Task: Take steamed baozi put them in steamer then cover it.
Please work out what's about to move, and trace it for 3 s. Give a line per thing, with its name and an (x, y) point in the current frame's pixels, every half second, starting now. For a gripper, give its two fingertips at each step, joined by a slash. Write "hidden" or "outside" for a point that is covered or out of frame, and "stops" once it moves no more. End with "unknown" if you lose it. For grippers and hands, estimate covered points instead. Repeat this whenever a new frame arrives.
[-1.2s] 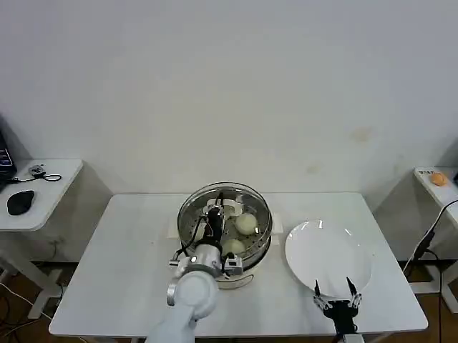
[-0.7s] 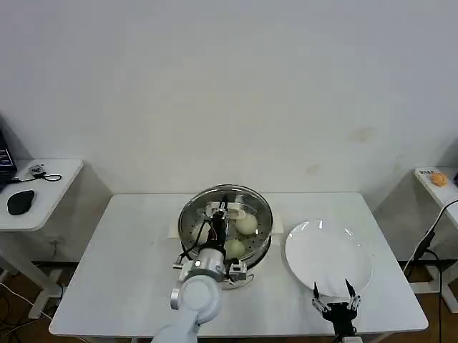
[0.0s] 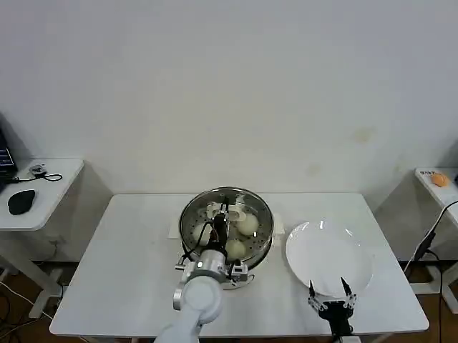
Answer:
robot's left gripper: (233, 202)/(233, 202) (235, 193)/(237, 211) (231, 193)/(233, 211) (226, 196)/(230, 214) (186, 203)/(205, 220) (127, 235)/(157, 239) (106, 257)/(136, 255)
robot's right gripper: (314, 278)/(340, 276) (310, 278)/(336, 275) (305, 280)/(330, 276) (303, 281)/(329, 278) (307, 283)/(333, 279) (313, 283)/(341, 276) (315, 285)/(342, 277)

